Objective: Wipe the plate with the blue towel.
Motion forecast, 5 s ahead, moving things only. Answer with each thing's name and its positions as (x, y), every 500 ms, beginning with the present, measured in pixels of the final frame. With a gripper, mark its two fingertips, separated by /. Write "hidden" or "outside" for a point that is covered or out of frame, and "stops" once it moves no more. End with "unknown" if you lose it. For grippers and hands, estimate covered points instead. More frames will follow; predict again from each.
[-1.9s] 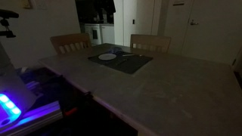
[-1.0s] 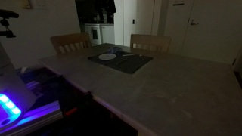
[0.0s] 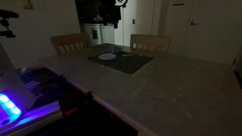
gripper: (117, 28)/(106, 25) (119, 29)/(108, 26) (120, 30)/(110, 28) (121, 34)/(111, 31) (121, 37)/(111, 35) (121, 41)/(112, 39) (120, 43)/(111, 41) (119, 46)/(109, 44) (119, 48)/(110, 46) (120, 49)/(113, 48) (119, 49)/(117, 48)

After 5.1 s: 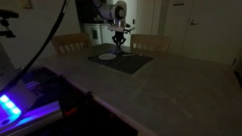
blue towel: (116, 50) (115, 50) (112, 48) (110, 46) (108, 45) (106, 46) (103, 51) (101, 55) (101, 56) (101, 55) (100, 54)
gripper: (119, 48)/(117, 48) (117, 48)/(117, 48) (114, 45)/(114, 45) (114, 39)/(114, 39) (112, 37)/(112, 37) (107, 44)/(107, 44) (104, 50)/(104, 50) (105, 55)/(104, 55) (107, 55)/(107, 55) (107, 53)/(107, 53) (104, 53)/(104, 53)

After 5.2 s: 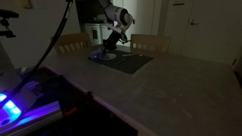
blue towel: (99, 54) (105, 55) (108, 54) (106, 54) (104, 55) (107, 55) (107, 55) (102, 55) (99, 55) (105, 56) (106, 55)
gripper: (104, 54)/(103, 53) (110, 55)/(109, 55) (113, 55)/(113, 55) (110, 55)/(110, 55) (107, 55)/(107, 55) (113, 56)/(113, 56) (113, 55)/(113, 55) (107, 54)/(107, 54) (103, 54)/(103, 54) (110, 55)/(110, 55) (111, 53)/(111, 53)

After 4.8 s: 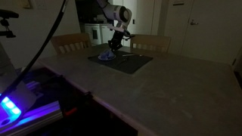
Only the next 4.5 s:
blue towel: (107, 55) (106, 54) (102, 54) (103, 55) (107, 54) (109, 52) (111, 50) (114, 50) stops
gripper: (111, 54)/(111, 54) (109, 53)/(109, 53) (106, 52)/(105, 52) (107, 53)/(107, 53) (112, 53)/(112, 53) (112, 48)/(112, 48) (114, 46)/(113, 46) (117, 48)/(117, 47) (117, 49)/(116, 48) (117, 47)/(112, 45)

